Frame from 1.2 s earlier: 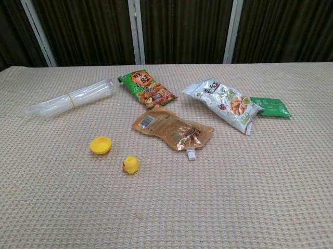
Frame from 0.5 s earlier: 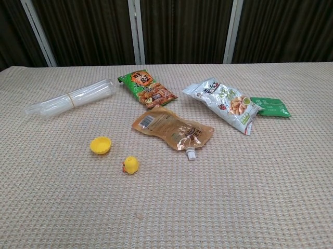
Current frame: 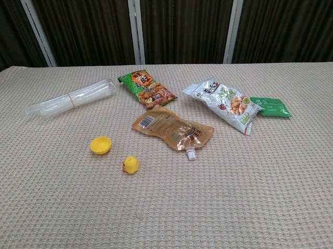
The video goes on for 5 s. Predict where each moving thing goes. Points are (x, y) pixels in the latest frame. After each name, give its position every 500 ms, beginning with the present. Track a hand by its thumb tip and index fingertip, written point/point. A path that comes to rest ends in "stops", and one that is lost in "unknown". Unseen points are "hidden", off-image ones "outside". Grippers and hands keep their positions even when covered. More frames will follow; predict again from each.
yellow toy chick: (131, 165) (131, 165) (131, 165) (131, 165) (130, 165) (128, 162) (102, 137) (90, 132) (97, 139) (103, 143) (102, 142)
robot hand: outside (26, 159)/(63, 108) (97, 172)/(127, 136) (122, 176)/(140, 155) (124, 172)/(135, 158) (123, 168)/(133, 154) (97, 144)/(106, 130) (85, 138)/(94, 125) (92, 145)/(101, 132) (97, 147)/(107, 134) (95, 144)/(112, 123)

